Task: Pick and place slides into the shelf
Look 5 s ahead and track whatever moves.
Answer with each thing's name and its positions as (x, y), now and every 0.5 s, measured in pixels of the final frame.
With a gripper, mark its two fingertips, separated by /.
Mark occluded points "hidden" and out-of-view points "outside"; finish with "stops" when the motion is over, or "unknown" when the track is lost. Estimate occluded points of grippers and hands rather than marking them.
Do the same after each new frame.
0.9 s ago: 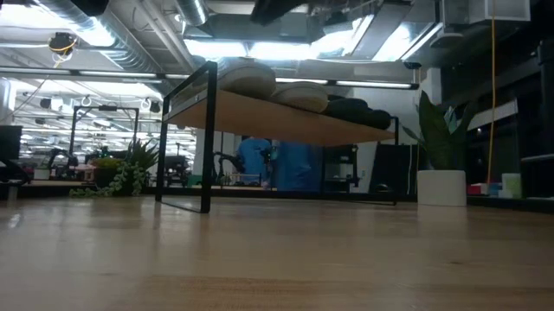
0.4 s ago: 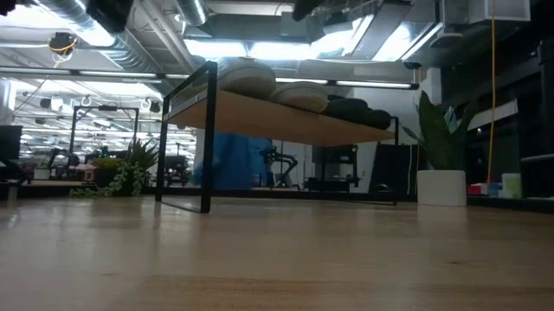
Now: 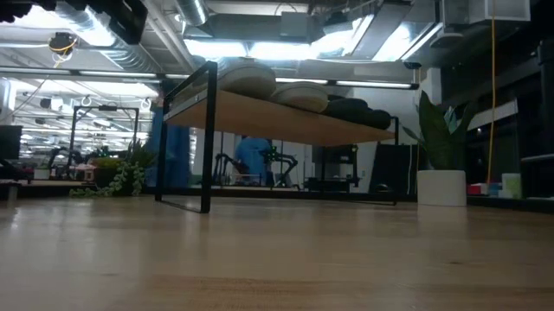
robot's left gripper: outside outside (126, 15)/(126, 15) (123, 31)/(123, 31) (130, 48)/(130, 48) (138, 66)/(138, 66) (141, 71)/(141, 71) stops
robot's right gripper: outside (342, 14)/(342, 14) outside (400, 6)/(400, 6) (393, 16)/(393, 16) (390, 16)/(390, 16) (399, 46)/(399, 46) (417, 66)/(417, 66) (418, 68)/(415, 69) (437, 67)/(433, 68) (454, 59)/(451, 60)

